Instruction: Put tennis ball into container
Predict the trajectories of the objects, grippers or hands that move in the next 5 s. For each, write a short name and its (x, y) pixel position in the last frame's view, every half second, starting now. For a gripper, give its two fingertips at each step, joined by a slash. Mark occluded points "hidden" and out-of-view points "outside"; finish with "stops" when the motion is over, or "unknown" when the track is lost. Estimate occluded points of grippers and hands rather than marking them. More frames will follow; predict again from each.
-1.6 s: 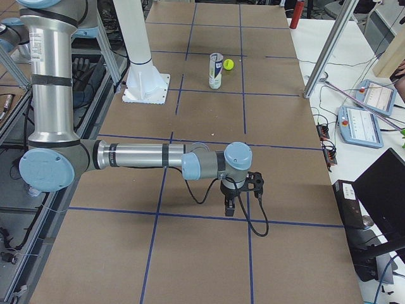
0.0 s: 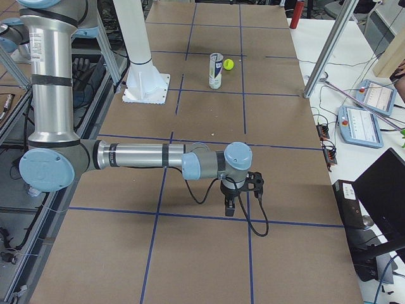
yellow tennis ball: (228, 65) (228, 65) (228, 65) (228, 65) (228, 65) (228, 65) (228, 65) (228, 62) (228, 52) (228, 41) (222, 46)
robot's left gripper: (232, 2)/(230, 6) (232, 24)/(233, 27) (228, 45)/(233, 49) (222, 57)/(228, 63) (223, 60)/(227, 67) (225, 62)/(229, 69) (225, 63)/(229, 70) (225, 64)/(229, 70) (228, 57)/(231, 61) (225, 43)/(231, 46) (214, 52)/(220, 54)

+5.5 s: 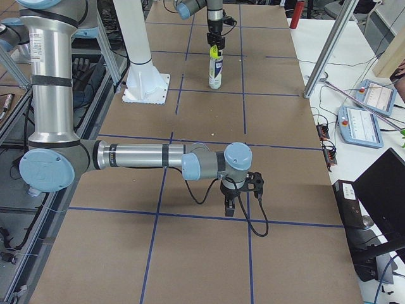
robot's left gripper: (212, 55)/(218, 57) (212, 55)/(218, 58) (211, 52)/(219, 56) (222, 41)/(228, 45) (231, 21)/(232, 27) outside/(229, 6) outside/(225, 2) outside outside stops

